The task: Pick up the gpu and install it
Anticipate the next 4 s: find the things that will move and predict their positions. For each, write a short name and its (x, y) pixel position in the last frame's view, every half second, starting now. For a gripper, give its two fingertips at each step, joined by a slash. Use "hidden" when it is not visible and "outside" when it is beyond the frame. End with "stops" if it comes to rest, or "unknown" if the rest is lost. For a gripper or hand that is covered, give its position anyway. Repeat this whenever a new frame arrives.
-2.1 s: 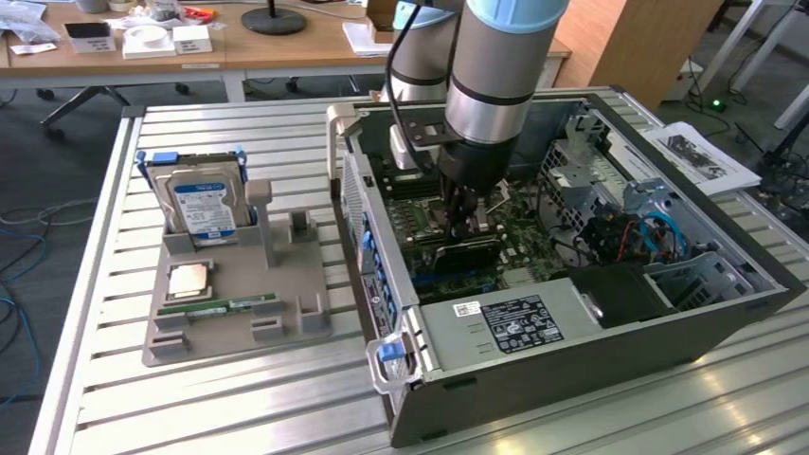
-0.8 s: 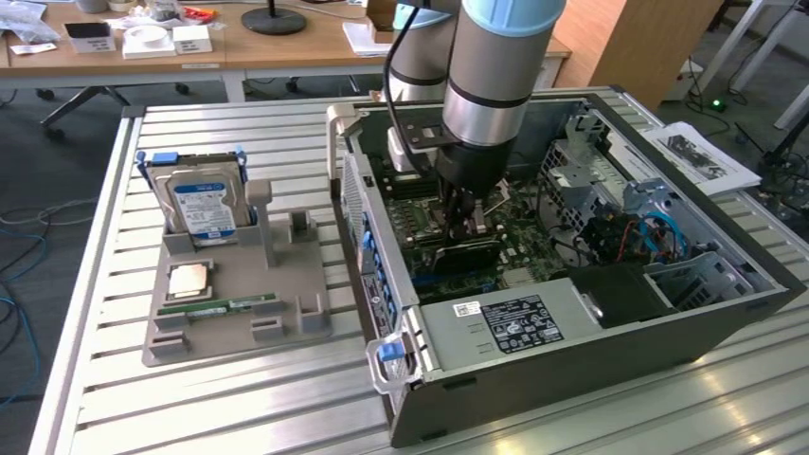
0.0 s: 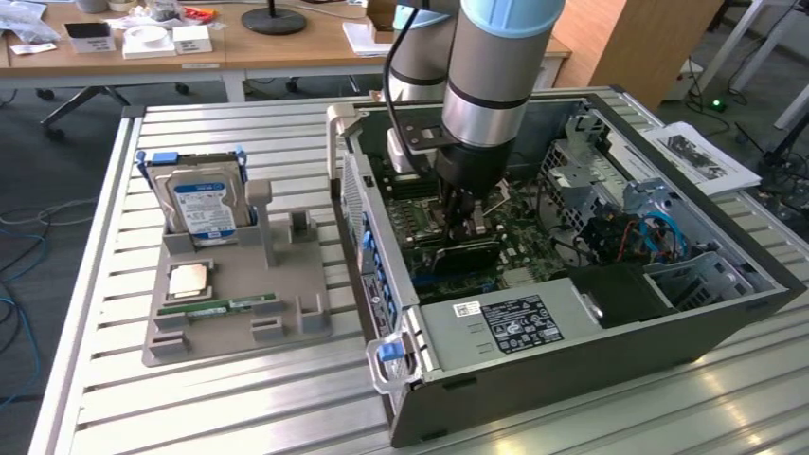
gripper: (449, 242)/(450, 242) (449, 242)/(449, 242) (449, 242)/(449, 243) (449, 241)/(449, 241) (451, 234)/(451, 235) (453, 226)/(454, 226) (456, 218)/(456, 218) (457, 212)/(458, 212) (458, 209)/(458, 209)

